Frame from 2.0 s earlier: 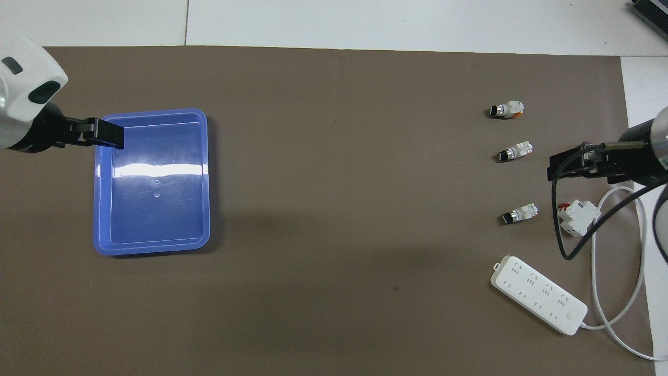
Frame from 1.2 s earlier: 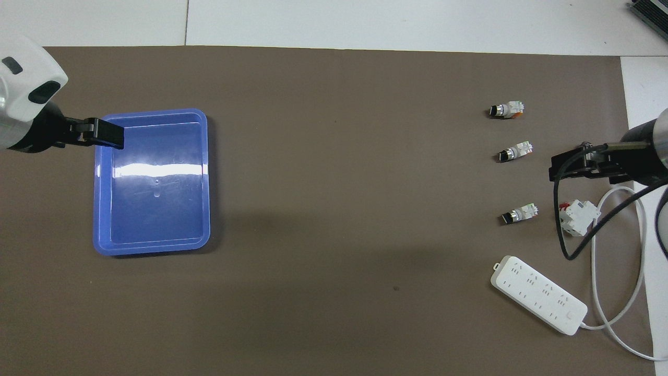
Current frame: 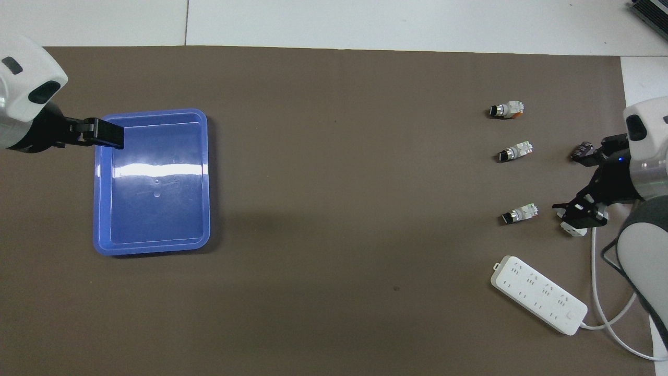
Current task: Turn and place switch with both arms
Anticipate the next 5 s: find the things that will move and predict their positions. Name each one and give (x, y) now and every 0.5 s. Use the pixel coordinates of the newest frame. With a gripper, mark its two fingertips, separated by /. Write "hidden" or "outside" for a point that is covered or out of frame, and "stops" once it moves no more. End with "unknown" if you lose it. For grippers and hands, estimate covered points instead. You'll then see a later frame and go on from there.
small white rotary switch with black knob: (520, 214) (520, 214) (520, 214) (520, 214) (520, 214) (518, 216) (499, 218) (457, 216) (416, 215) (392, 218) (383, 220)
robot's left gripper: (118, 142)/(62, 141) (119, 142)/(63, 141) (115, 141)/(59, 141) (109, 142)/(54, 136) (113, 148)/(59, 142) (130, 161)/(80, 158) (183, 170)/(143, 171) (268, 168)/(235, 176) (326, 166)/(300, 184) (353, 181)/(337, 194) (362, 197)/(347, 209)
robot's right gripper: (572, 165)/(557, 211) (540, 171)/(549, 213) (537, 180)/(550, 218) (531, 191)/(546, 226) (530, 201)/(544, 232) (529, 208)/(533, 220) (505, 211)/(509, 224) (459, 206)/(462, 220) (414, 206)/(416, 221) (385, 212)/(388, 228) (384, 211)/(386, 227)

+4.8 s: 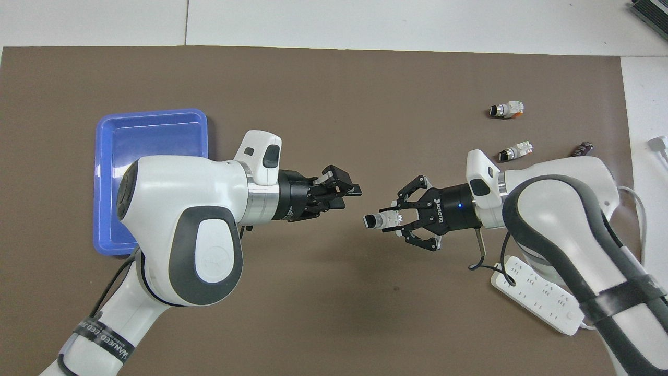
small white rotary switch with black knob: (383, 220) (383, 218) (384, 218) (385, 218) (386, 218) (385, 218) (386, 218) (386, 216) (385, 211) (382, 207) (381, 202)
robot's left gripper: (359, 189)/(344, 202) (369, 204)/(356, 215) (368, 210)/(362, 215) (370, 212)/(365, 217) (374, 217)/(366, 223) (375, 220)/(370, 225) (375, 221)/(371, 224) (373, 216)/(370, 218) (371, 214)/(367, 215) (367, 210)/(363, 209) (365, 204)/(361, 202)
robot's right gripper: (384, 212)/(386, 227) (383, 211)/(385, 226) (383, 210)/(385, 226) (383, 210)/(385, 226) (384, 210)/(386, 225) (384, 210)/(386, 226) (384, 210)/(386, 226) (384, 204)/(386, 220) (384, 202)/(386, 218) (382, 198)/(383, 214) (381, 193)/(382, 209)

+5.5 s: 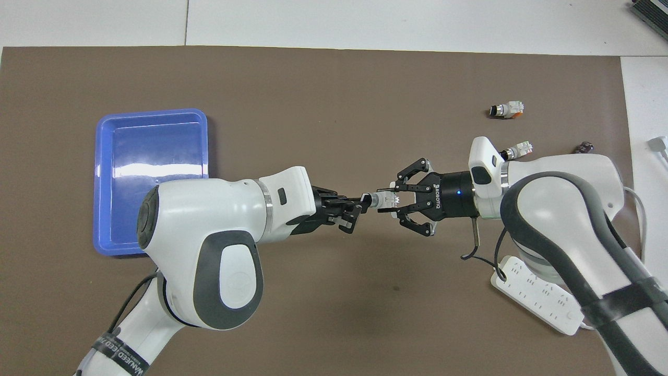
small white rotary switch with black knob: (381, 200) (370, 191) (356, 180) (328, 163) (259, 141) (144, 154) (134, 177) (130, 197) (135, 212) (139, 222) (139, 222)
robot's left gripper: (365, 204)/(361, 201) (365, 204)/(361, 201) (341, 181)/(337, 179) (314, 165)/(310, 164) (213, 134)/(209, 133) (129, 155)/(125, 154) (122, 189)/(119, 187) (117, 199)/(113, 197) (119, 198)/(104, 193) (112, 187)/(93, 182) (102, 169)/(80, 164)
robot's right gripper: (381, 192)/(382, 208) (381, 192)/(382, 208) (390, 182)/(392, 223) (405, 183)/(409, 228) (455, 161)/(458, 207) (517, 121)/(508, 171) (560, 107)/(529, 153) (587, 107)/(537, 133) (604, 131)/(550, 135) (632, 163)/(573, 155) (634, 169)/(573, 161)

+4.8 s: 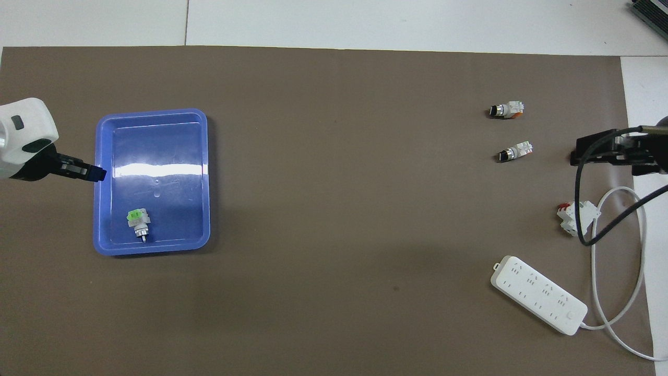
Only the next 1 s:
robot's left gripper: (101, 175)/(81, 169) (109, 167)/(85, 162) (93, 165)/(40, 158)
robot's right gripper: (637, 167)/(576, 158) (629, 177)/(569, 169) (624, 179)/(564, 175)

